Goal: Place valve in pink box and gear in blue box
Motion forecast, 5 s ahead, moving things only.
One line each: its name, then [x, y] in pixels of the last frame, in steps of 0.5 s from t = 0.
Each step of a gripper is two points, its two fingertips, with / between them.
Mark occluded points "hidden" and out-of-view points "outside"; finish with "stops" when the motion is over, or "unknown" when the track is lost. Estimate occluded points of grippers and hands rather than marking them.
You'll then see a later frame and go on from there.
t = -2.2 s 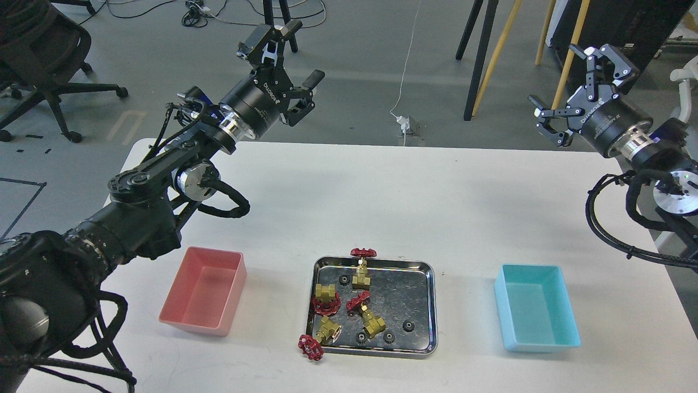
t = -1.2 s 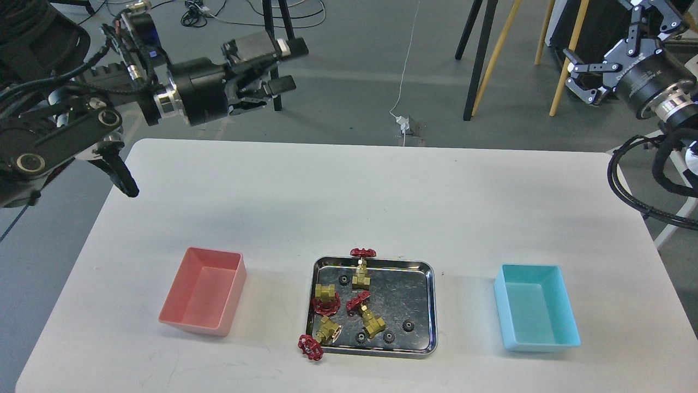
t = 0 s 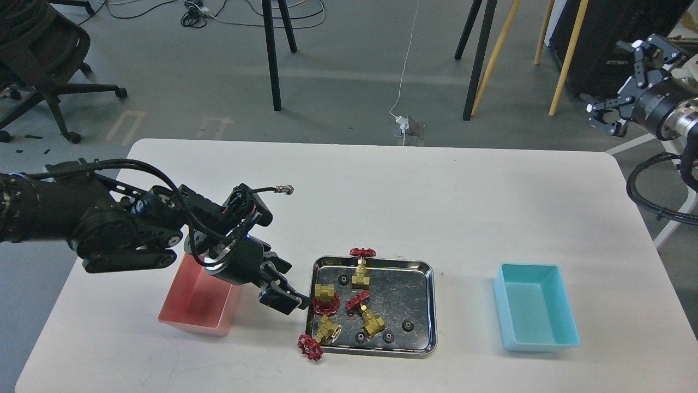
brass valve with red handwheel: [326, 299] [326, 299] [326, 299] [326, 299] [326, 299] [327, 300] [327, 300] [302, 273] [274, 243] [219, 250] [199, 274]
robot's left gripper: [301, 304]/[282, 272] [322, 300]/[303, 267] [335, 306]/[316, 274] [328, 309]/[315, 283] [331, 303]/[321, 283] [331, 300]/[323, 284] [327, 298]/[323, 289] [328, 279]/[324, 271] [303, 233]/[298, 226] [213, 257]/[208, 250] [191, 267]/[185, 261]
robot's right gripper: [612, 44]/[579, 92] [560, 30]/[534, 80] [565, 49]/[540, 97] [565, 54]/[540, 102] [565, 61]/[541, 107] [565, 64]/[541, 111] [567, 69]/[542, 114] [567, 70]/[542, 116] [570, 3]/[537, 56] outside/[526, 44] outside/[526, 48]

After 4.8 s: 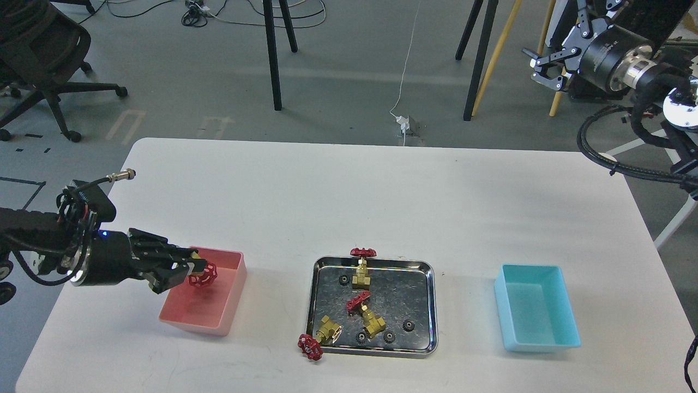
brass valve with red handwheel: [200, 270] [199, 283] [206, 284] [219, 286] stops
robot's left gripper: [196, 265]/[191, 259] [196, 278]/[191, 273] [204, 282]/[195, 272] [210, 268]/[195, 252] [239, 100]/[225, 109] outside/[336, 21] [344, 0]/[360, 41] [343, 7]/[359, 47] [339, 9]/[355, 49] [339, 12]/[355, 52] [338, 15]/[354, 55]
robot's right gripper: outside/[524, 48] outside/[527, 50] [561, 4]/[528, 56] [554, 9]/[523, 61] [409, 127]/[437, 156] [402, 241]/[415, 235] [390, 308]/[401, 297] [397, 320]/[410, 304] [393, 328]/[407, 313] stops

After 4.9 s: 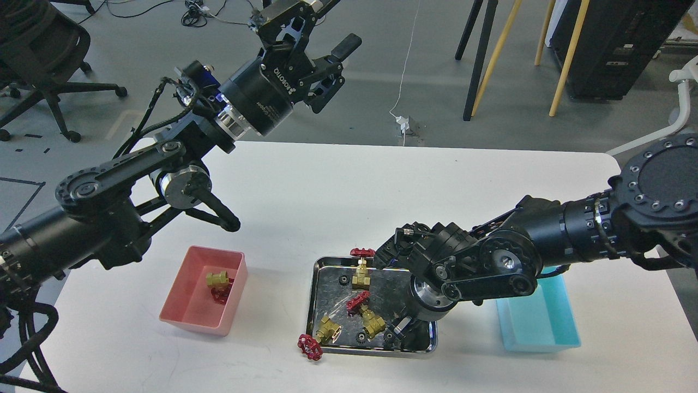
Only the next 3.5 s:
small black gear: hidden hidden hidden [392, 298] [489, 278] [540, 288] [528, 303] [522, 306]
robot's left gripper: [338, 14]/[354, 54] [336, 18]/[353, 58] [335, 22]/[351, 61] [333, 22]/[350, 61] [338, 22]/[355, 61] [345, 33]/[362, 72] [324, 39]/[341, 77] [221, 12]/[244, 48]
robot's right gripper: [398, 328]/[412, 314] [398, 331]/[412, 316] [401, 330]/[413, 317] [400, 316]/[401, 315] [479, 250]/[480, 250] [543, 285]/[562, 279] [510, 240]/[547, 235] outside/[548, 15]

